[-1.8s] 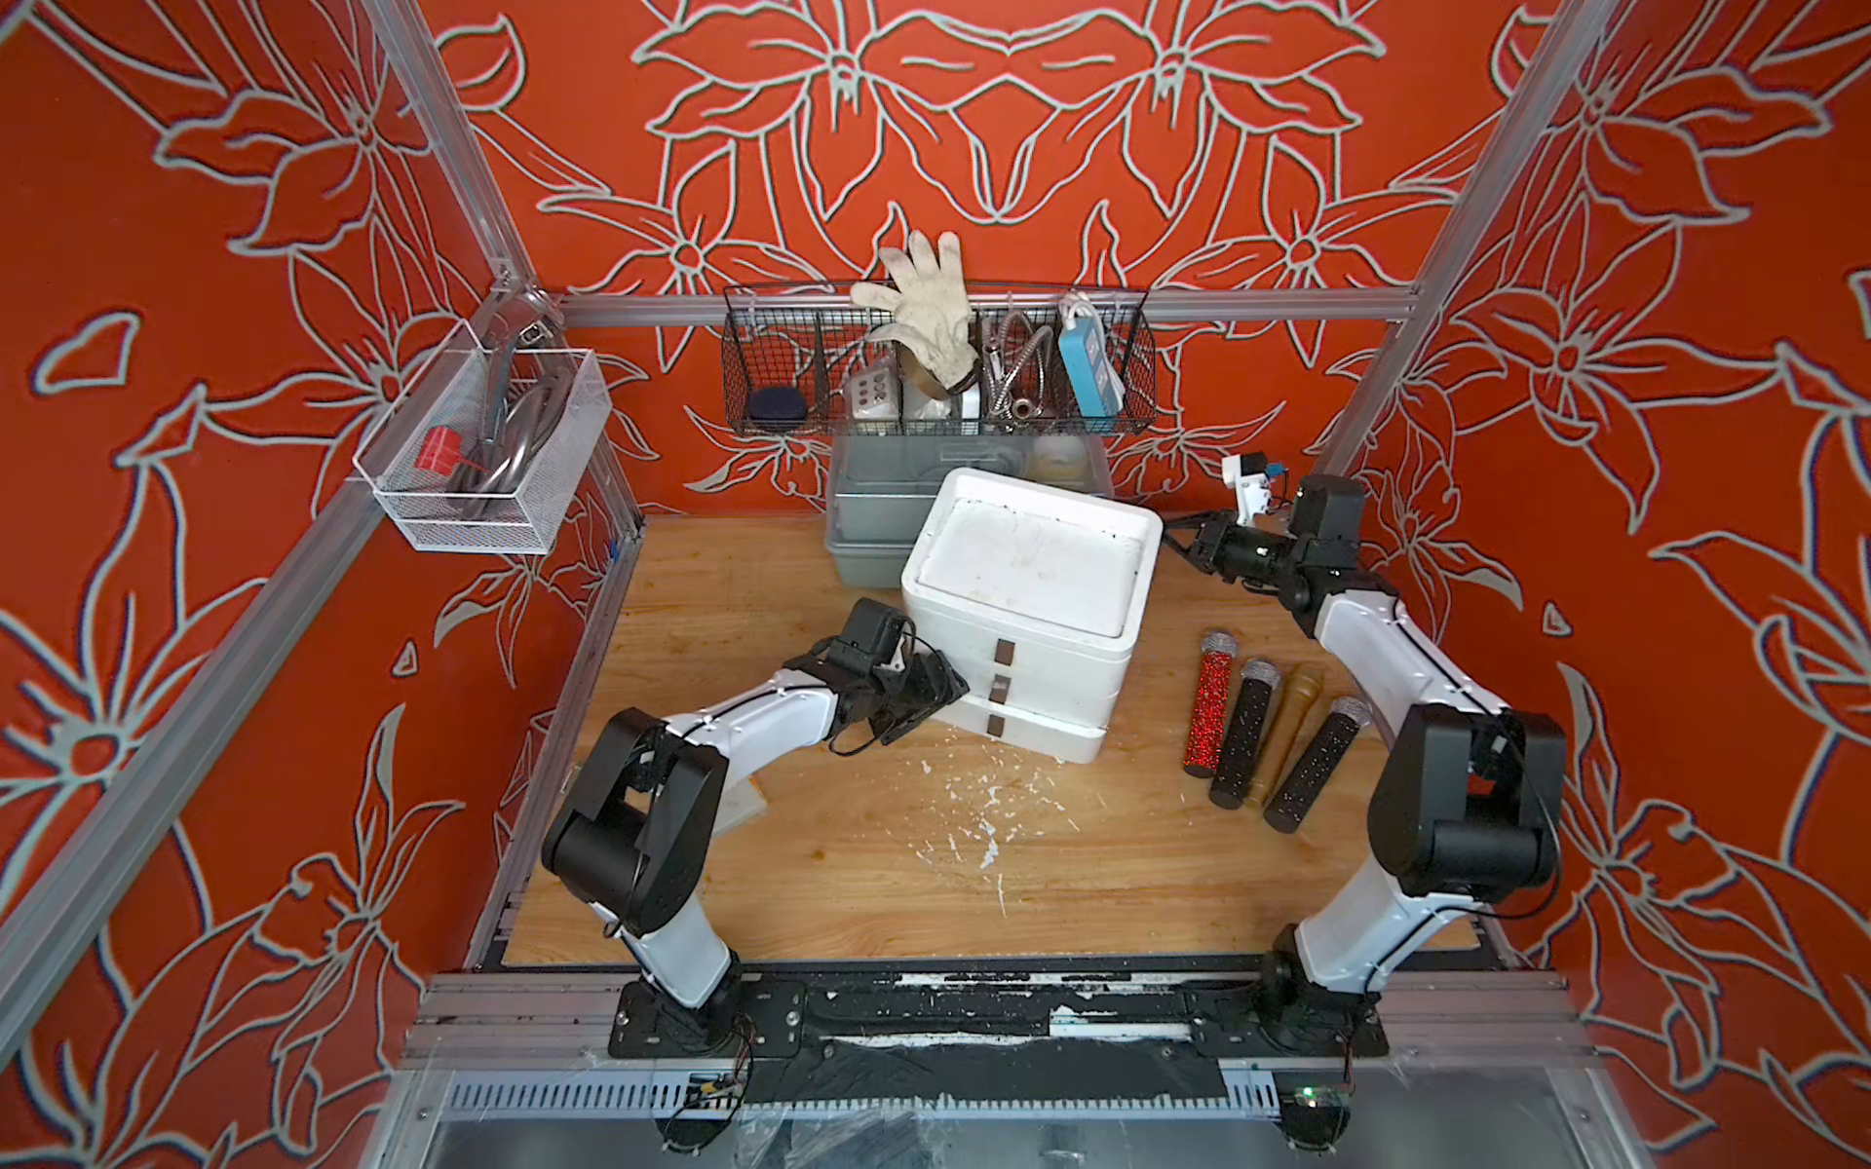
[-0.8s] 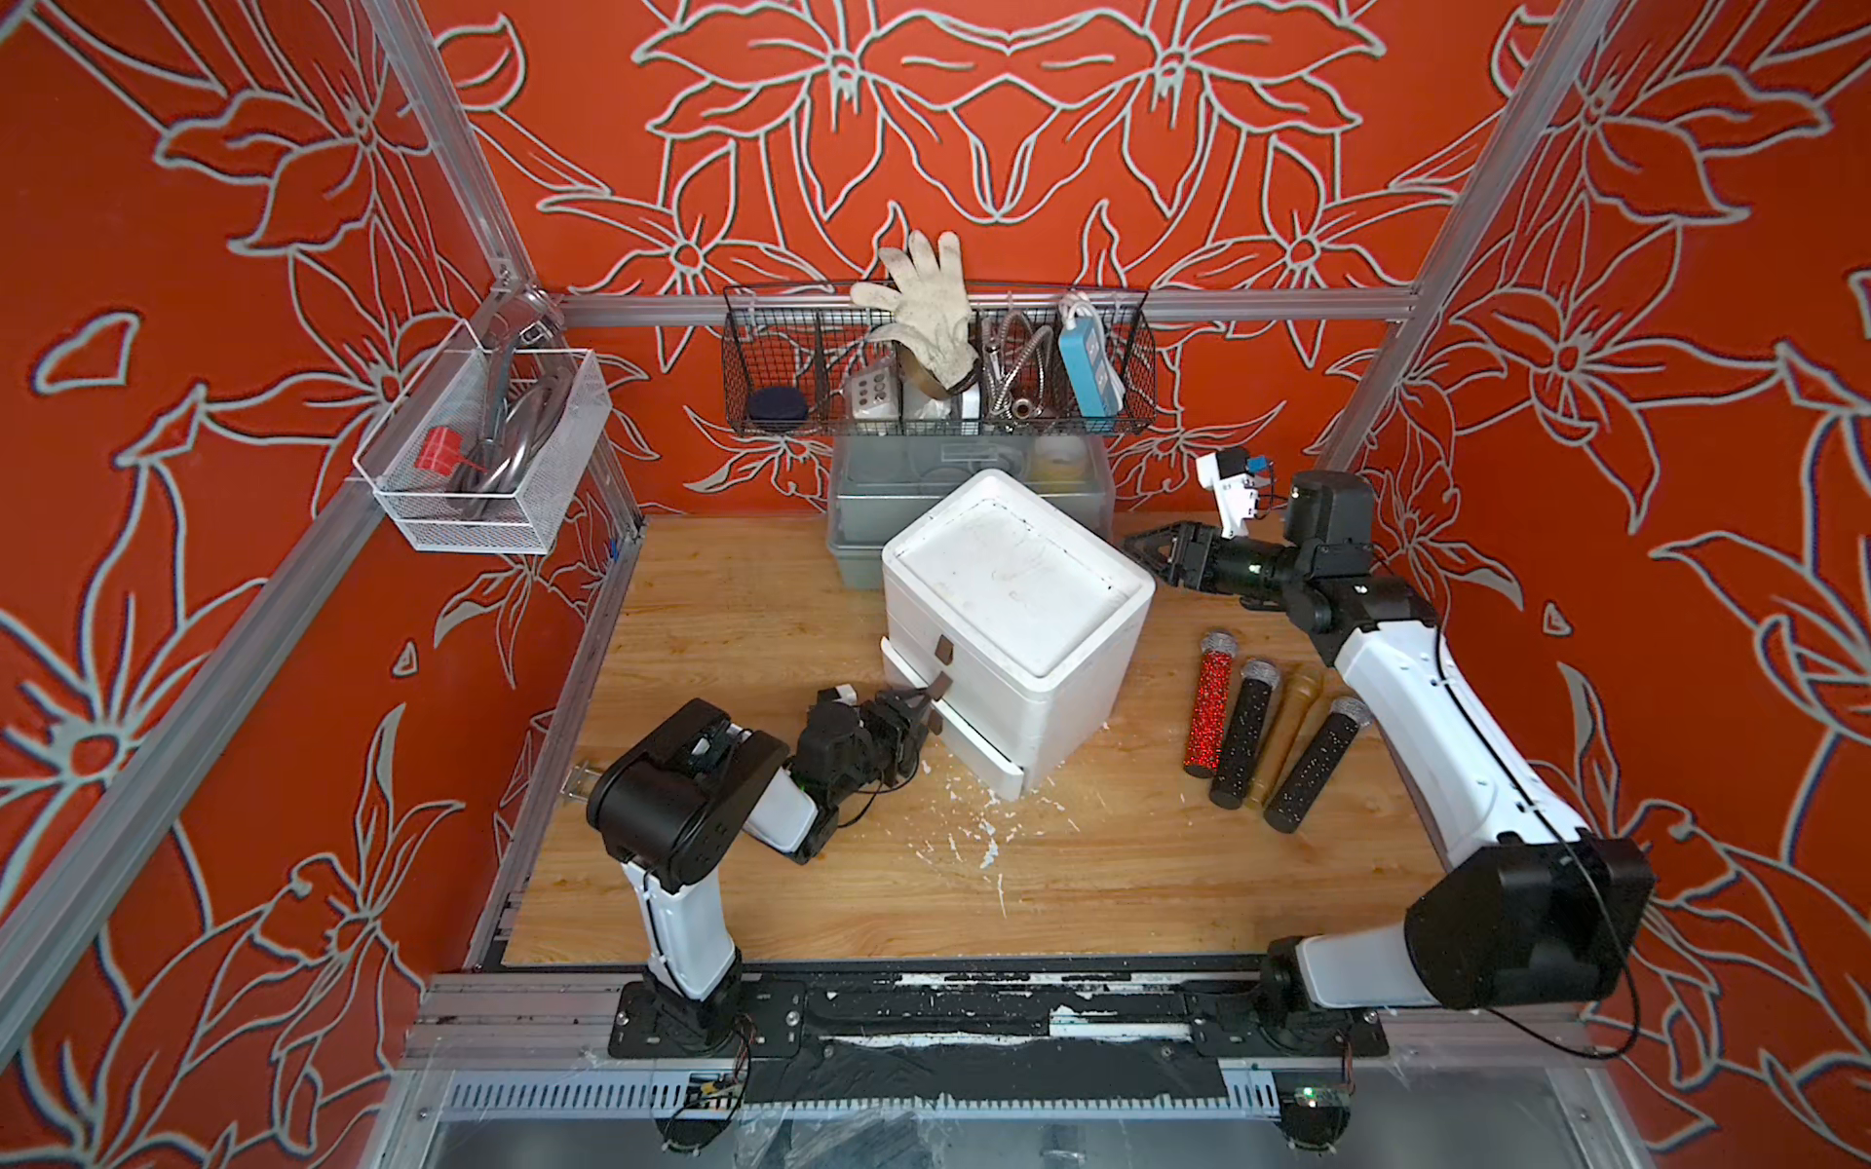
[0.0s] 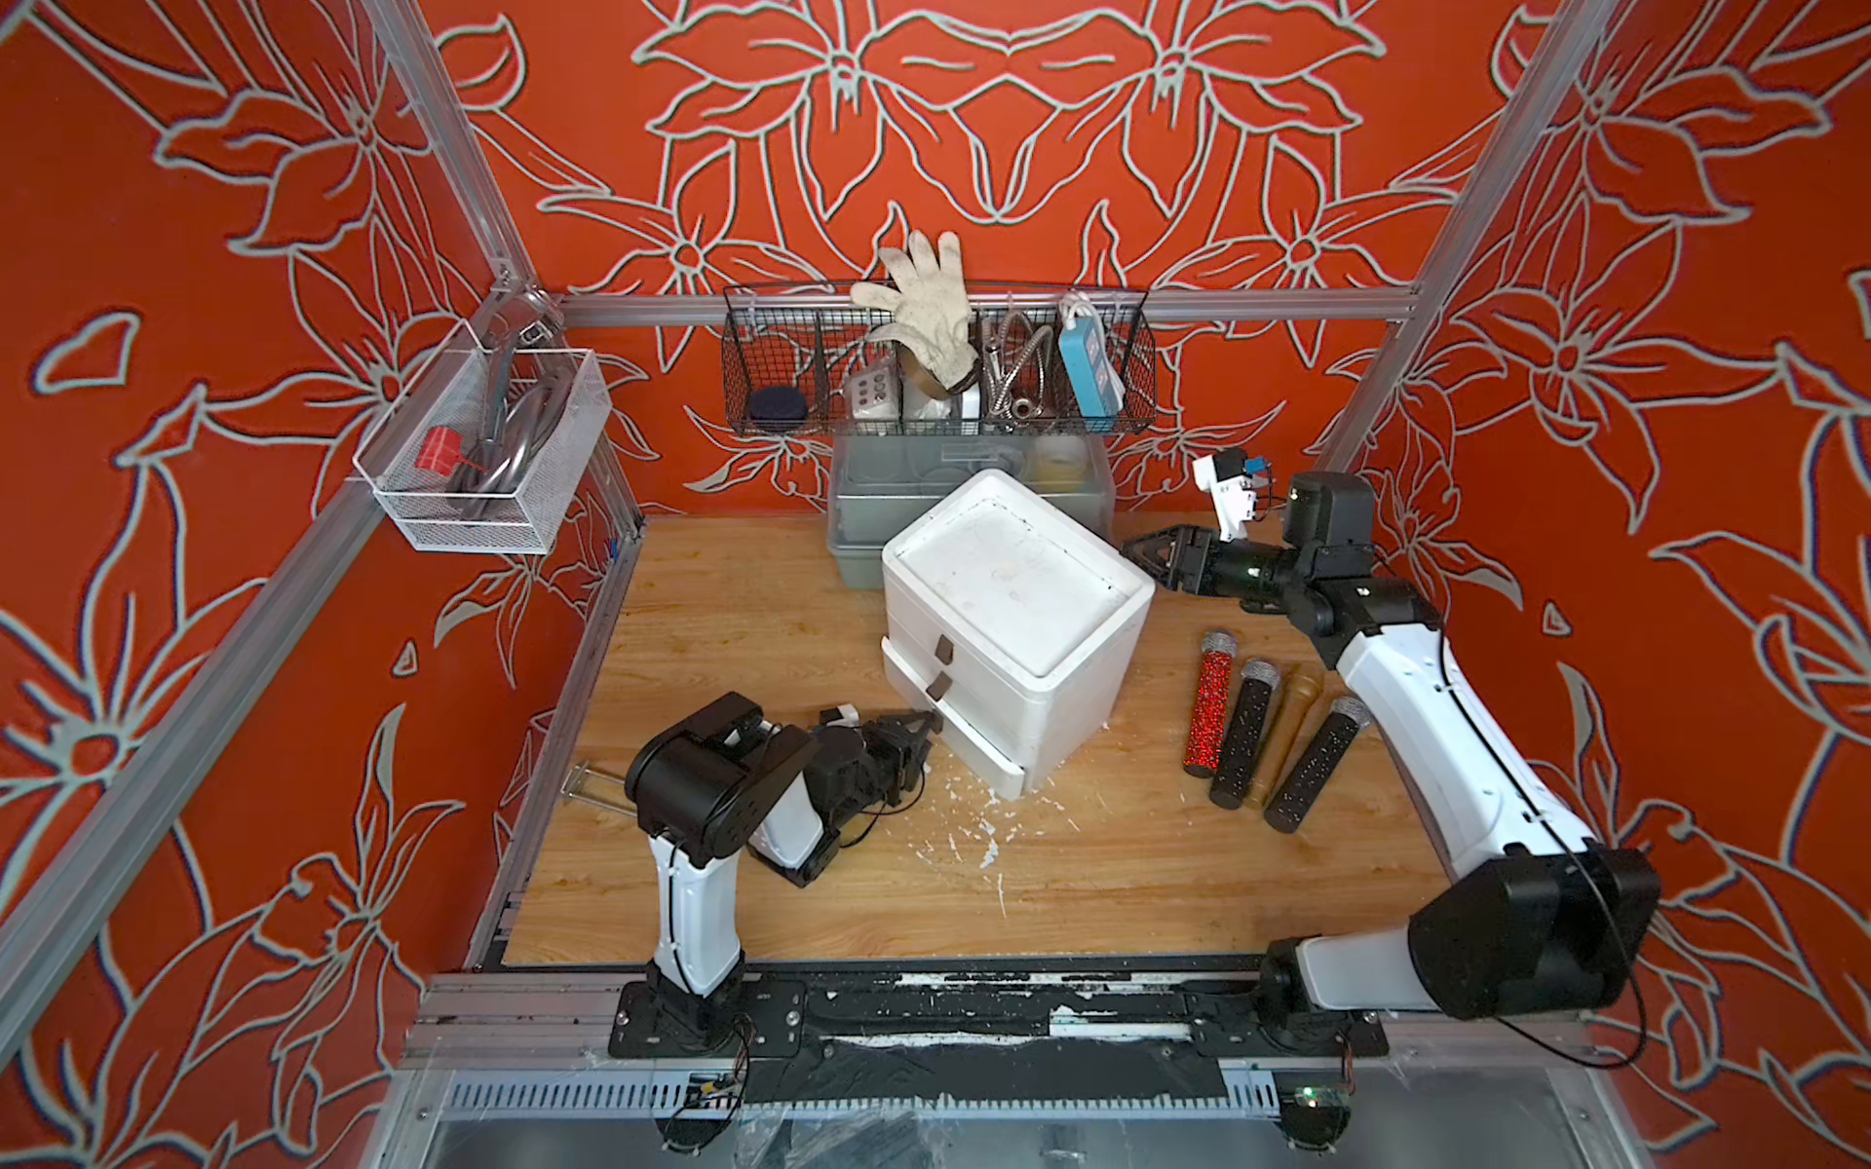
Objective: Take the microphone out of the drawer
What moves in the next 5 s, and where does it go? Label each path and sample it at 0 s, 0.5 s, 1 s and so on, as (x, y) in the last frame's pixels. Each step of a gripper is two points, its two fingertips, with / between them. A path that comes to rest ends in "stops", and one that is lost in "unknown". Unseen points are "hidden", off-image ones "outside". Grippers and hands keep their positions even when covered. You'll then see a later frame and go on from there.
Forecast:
white drawer cabinet: (1017, 625) (1017, 625) (1017, 625) (1017, 625) (1021, 625) (1037, 622) (1047, 620) (1047, 620) (1054, 620) stops
white drawer with brown tab: (1003, 716) (1011, 710) (1014, 707) (1014, 707) (1018, 707) (1033, 704) (1041, 701) stops
left gripper: (941, 722)/(938, 713) (950, 716)/(945, 707) (953, 715)/(949, 706) (951, 721)/(947, 713) (957, 720)/(951, 711) (974, 714)/(968, 705) stops

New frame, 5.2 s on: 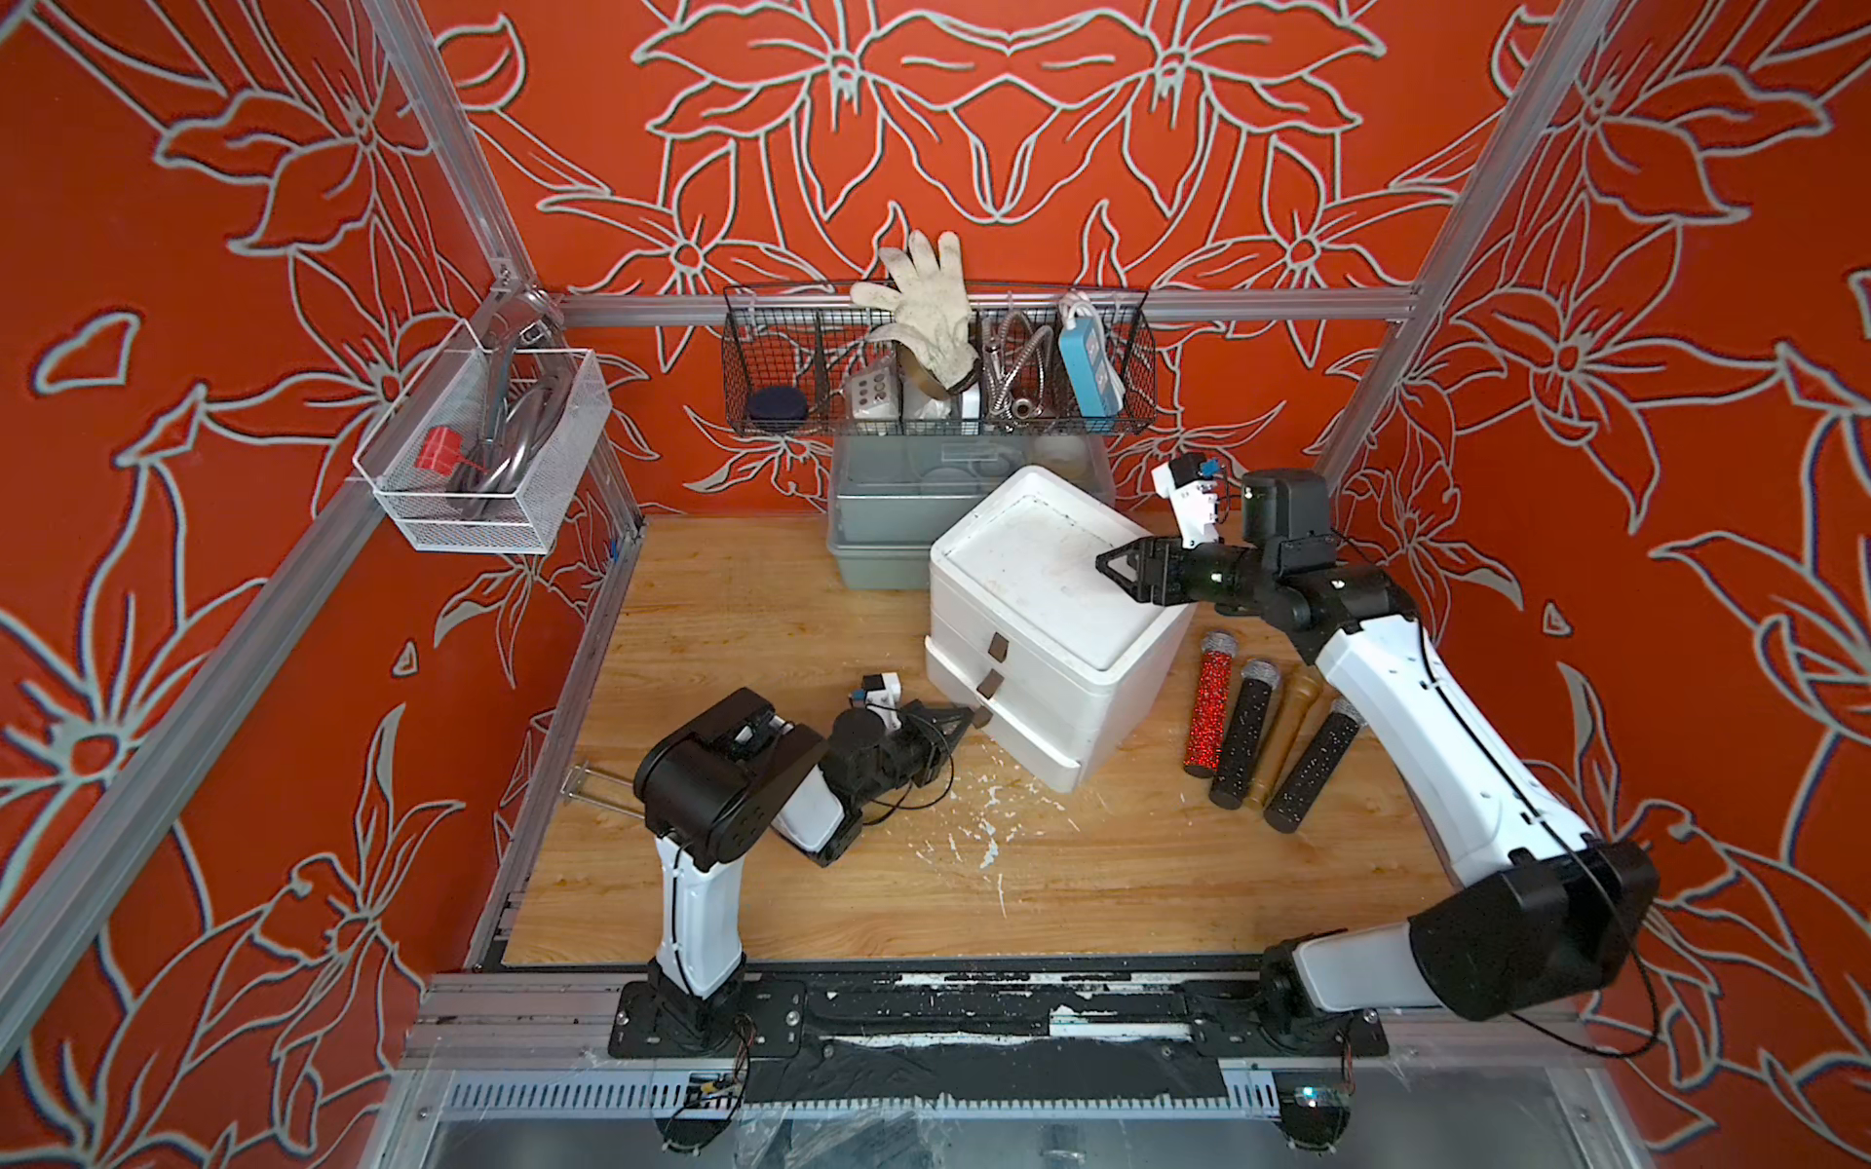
white drawer with brown tab: (1041, 710) (1009, 725) (978, 740) stops
pink microphone: hidden hidden (956, 734) (956, 734) (956, 734) (956, 734) (956, 734) (956, 734) (956, 734) (964, 723) (973, 672)
left gripper: (973, 716)/(968, 707) (918, 739)/(913, 730) (863, 761)/(857, 752) (849, 775)/(857, 751) (832, 749)/(862, 706) (825, 740)/(851, 682) stops
right gripper: (1096, 555)/(1114, 579) (1095, 550)/(1113, 575) (1094, 545)/(1111, 571) (1082, 564)/(1100, 588) (1025, 624)/(1045, 652) (948, 702)/(971, 734) (905, 712)/(928, 744) (911, 718)/(940, 725) (925, 727)/(957, 718) (941, 722)/(971, 708) (952, 678)/(984, 666)

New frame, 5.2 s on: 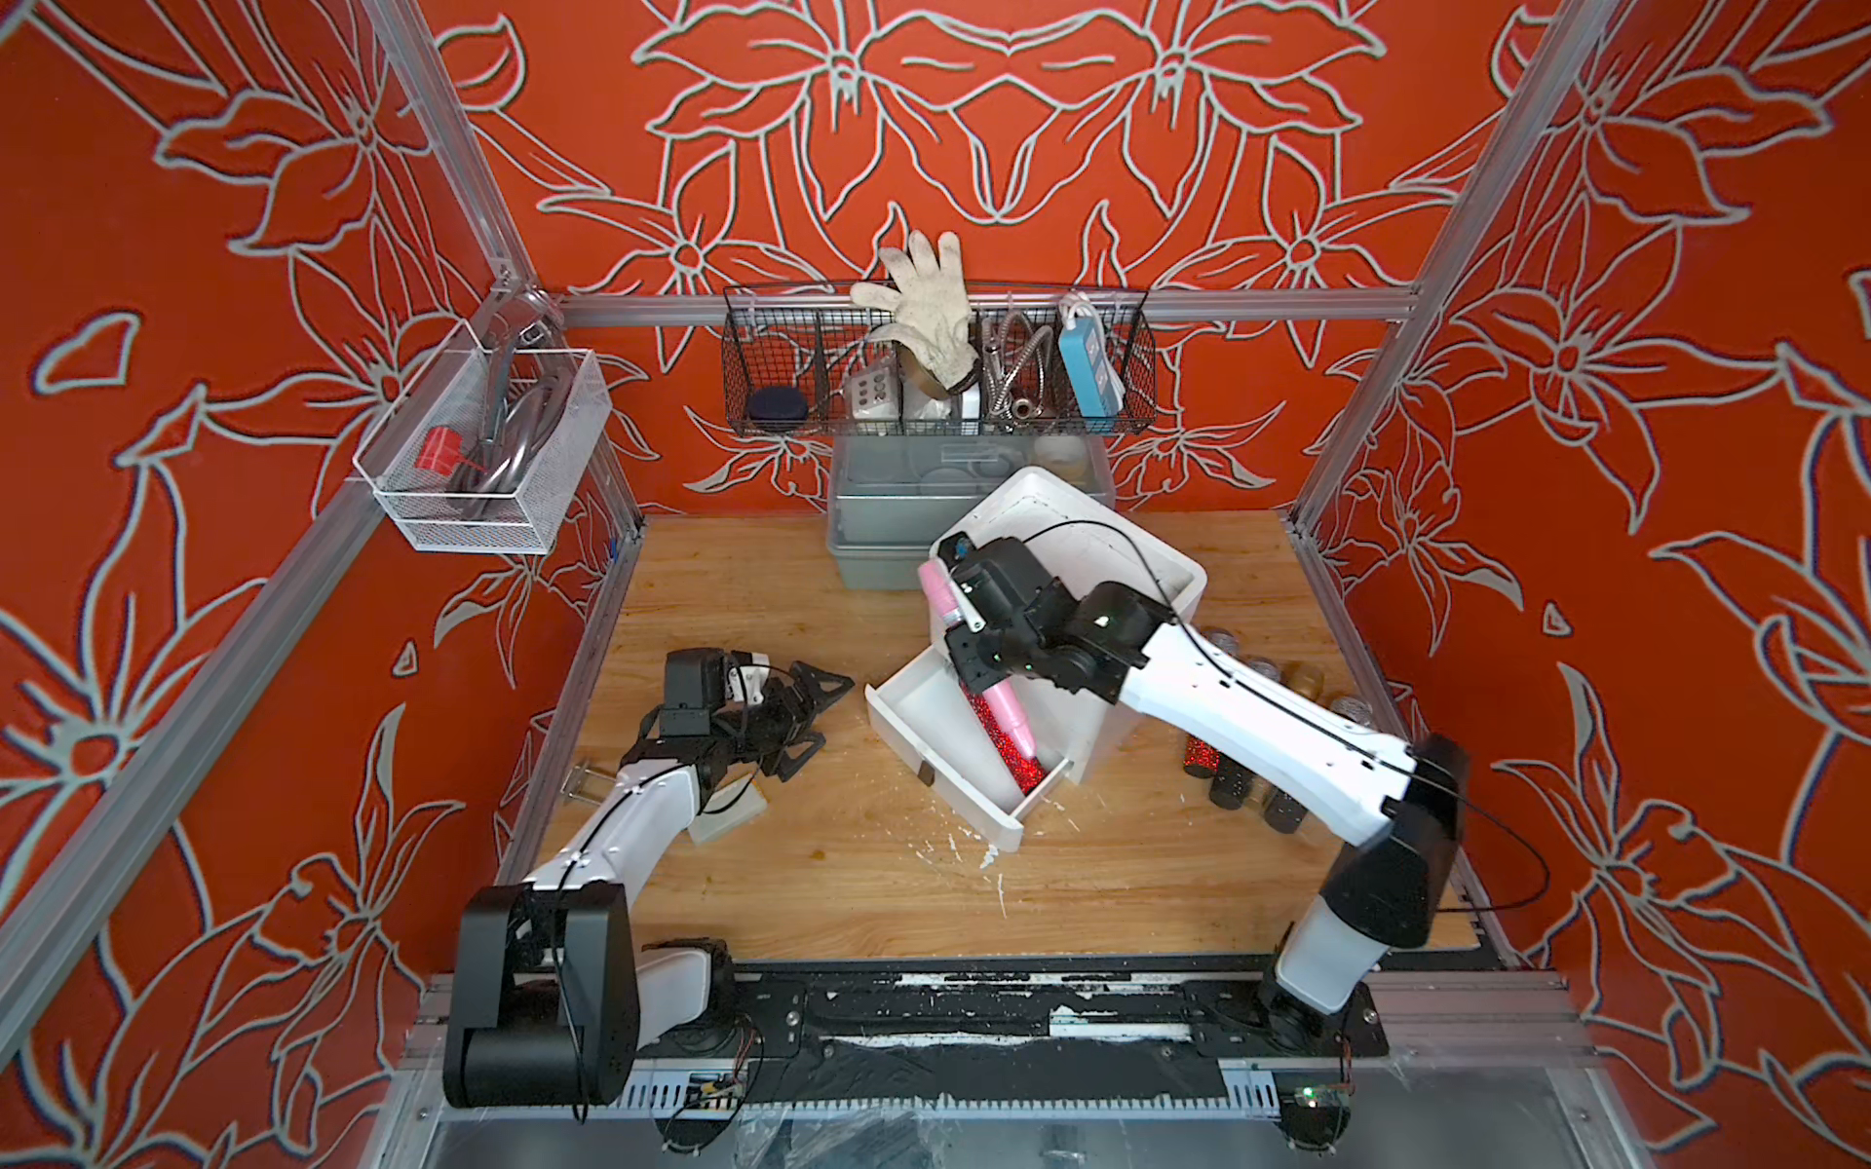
pink microphone: (976, 655) (1161, 625) (1221, 705) (1176, 771) (1154, 769) stops
left gripper: (824, 742)/(854, 681) (843, 737)/(877, 683) (851, 738)/(889, 686) (851, 736)/(889, 684) (851, 736)/(889, 684) (851, 741)/(889, 689) (851, 756)/(887, 700) (847, 762)/(882, 704) (841, 757)/(875, 698) (833, 755)/(862, 695) (825, 754)/(849, 693)
right gripper: (956, 663)/(988, 652) (1143, 632)/(1176, 628) (1203, 698)/(1237, 700) (1162, 754)/(1194, 760) (1141, 748)/(1176, 755) (1155, 720)/(1184, 743) (1109, 683)/(1131, 715) (1024, 675)/(1051, 712) (973, 688)/(1003, 726) (946, 721)/(979, 735) (920, 755)/(955, 745)

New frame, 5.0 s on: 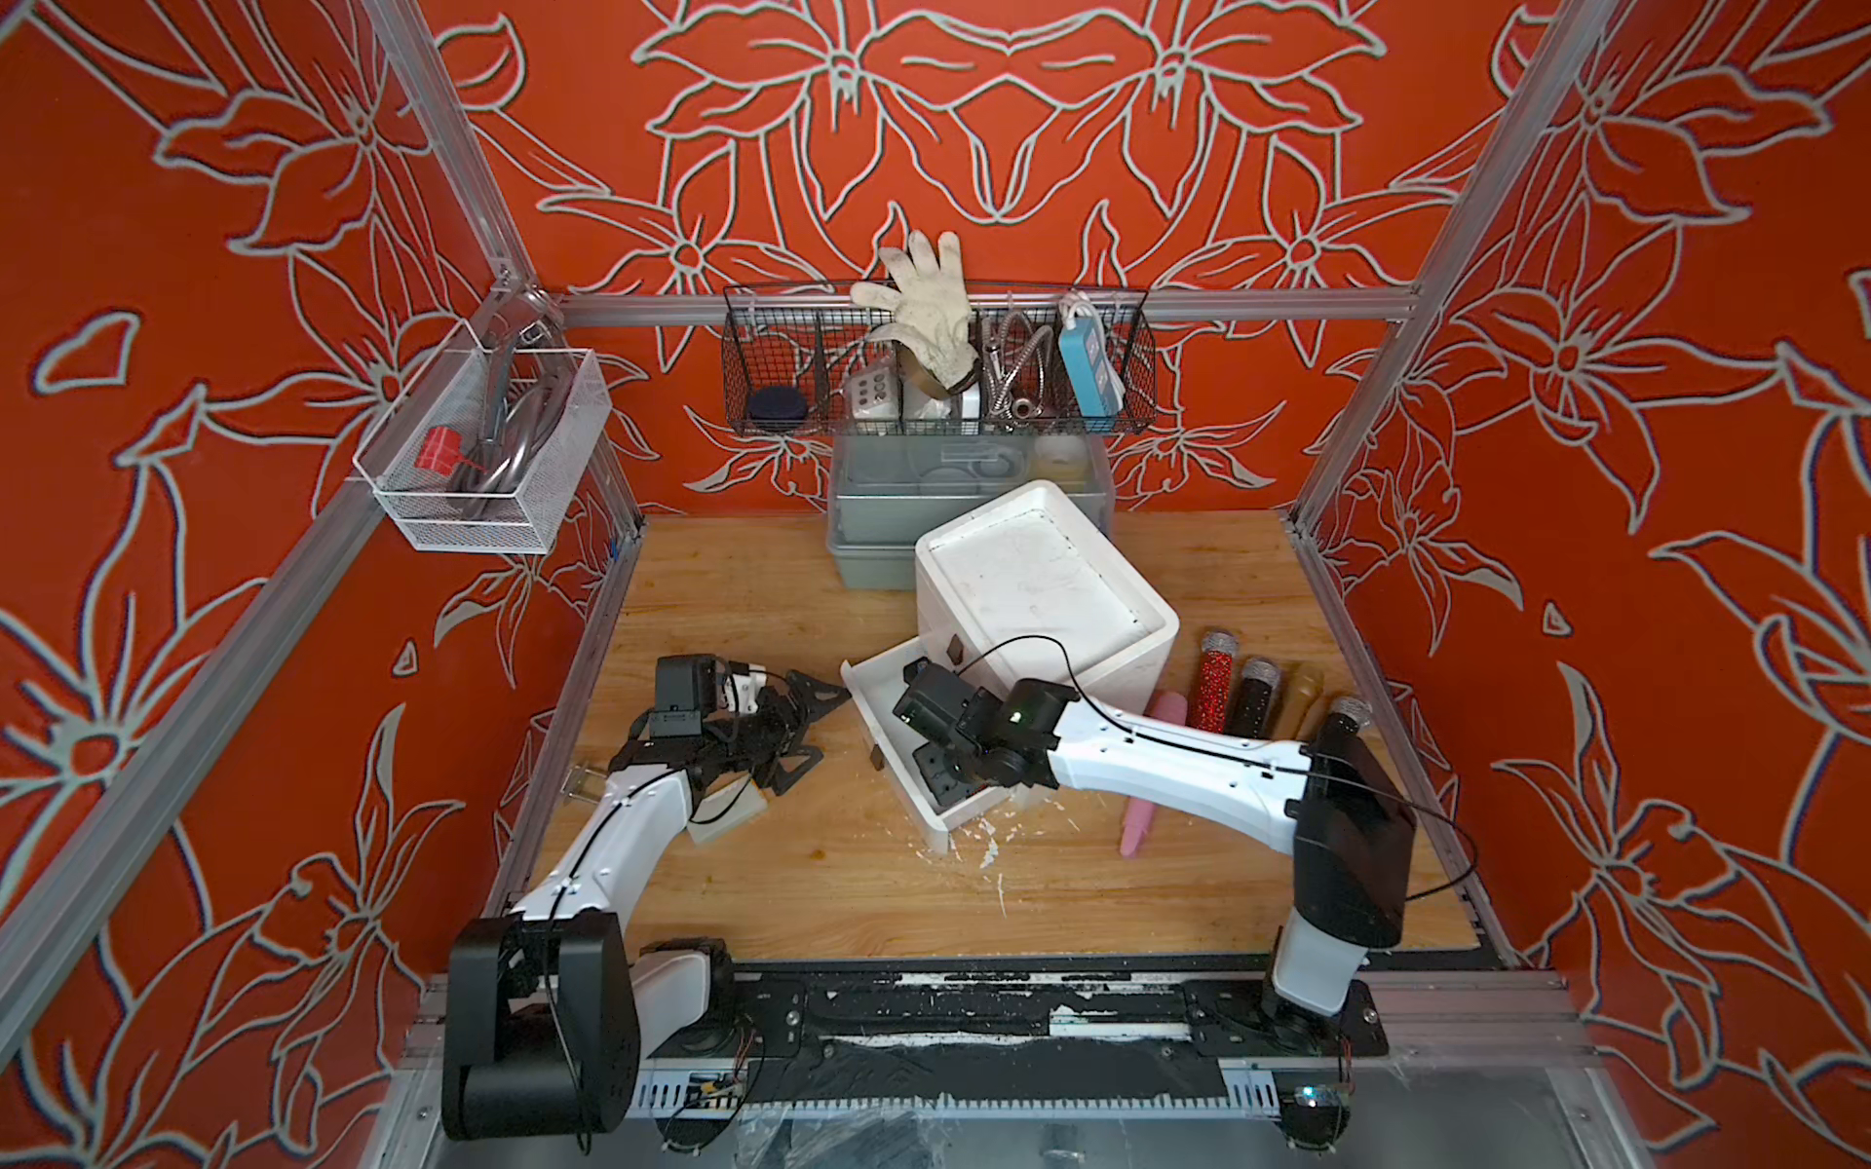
red glitter microphone: hidden hidden hidden (954, 732) (915, 724) (875, 716) (853, 728) (841, 752) (829, 776) stops
left gripper: (824, 754)/(848, 693) (824, 754)/(848, 690) (824, 757)/(849, 693) (816, 754)/(842, 689) (773, 723)/(798, 655) (730, 693)/(754, 621) (716, 684)/(737, 611) (720, 690)/(737, 617) (723, 696)/(737, 623) (761, 742)/(780, 674) (814, 801)/(844, 742)
right gripper: (918, 757)/(953, 745) (933, 766)/(971, 751) (942, 762)/(977, 748) (944, 760)/(976, 745) (912, 759)/(943, 741) (881, 757)/(911, 738) (857, 754)/(888, 744) (837, 749)/(871, 757) (818, 744)/(854, 769) (943, 658)/(969, 697) (1125, 548)/(1135, 593)

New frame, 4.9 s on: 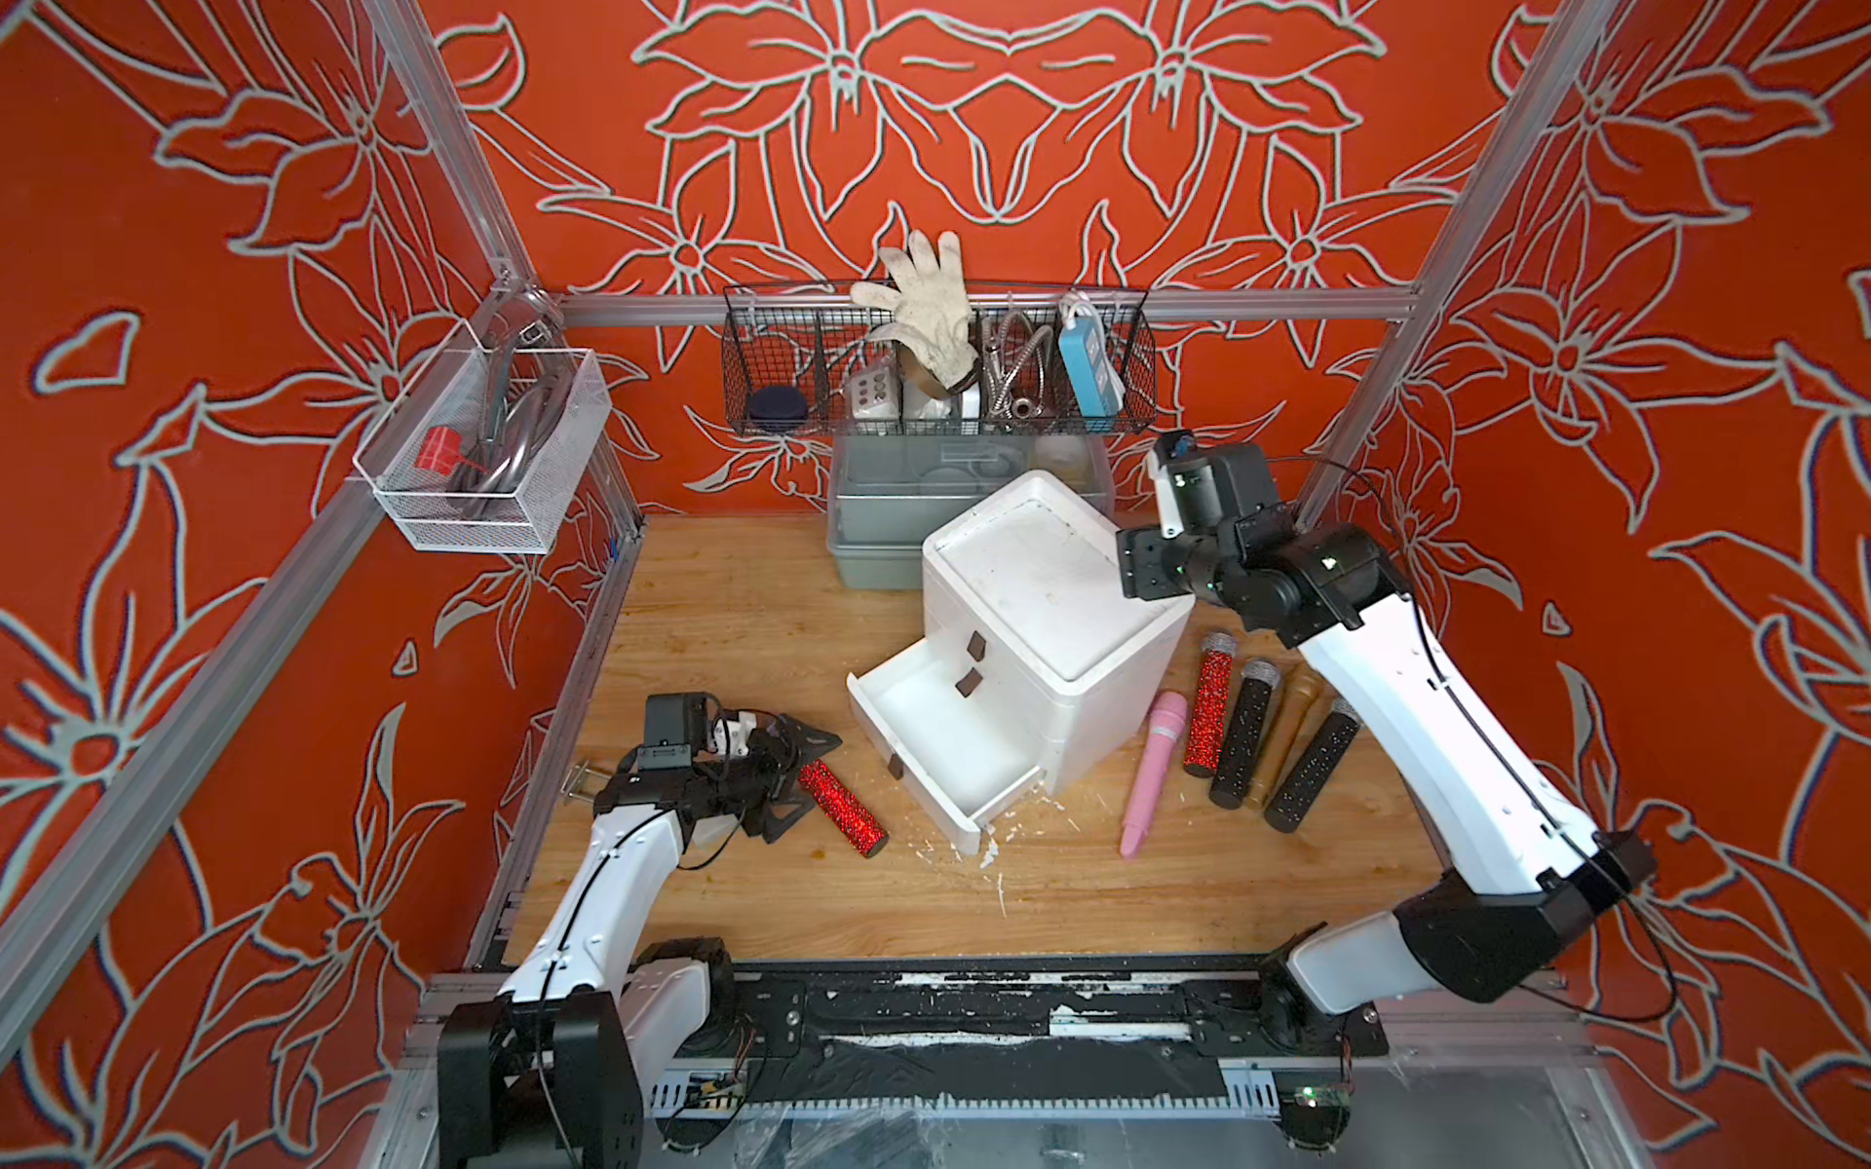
white drawer with brown tab: (953, 742) (953, 742) (950, 723) (946, 704) (975, 693) (1052, 693) stops
left gripper: (810, 801)/(839, 739) (833, 804)/(862, 751) (847, 780)/(867, 738) (860, 756)/(871, 724) (894, 731)/(901, 705) (959, 704)/(968, 678) (906, 669)/(941, 634) (811, 677)/(812, 632) (772, 738)/(785, 701) (755, 724)/(792, 704) (757, 713)/(792, 696)
right gripper: (1120, 547)/(1131, 593) (1149, 555)/(1149, 590) (1148, 564)/(1149, 596) (1147, 573)/(1149, 602) (1146, 579)/(1149, 605) (1146, 579)/(1149, 605) (1123, 541)/(1134, 579) (1215, 662)/(1246, 676) (1203, 719)/(1245, 725) (1189, 711)/(1233, 718) (1193, 698)/(1237, 707)

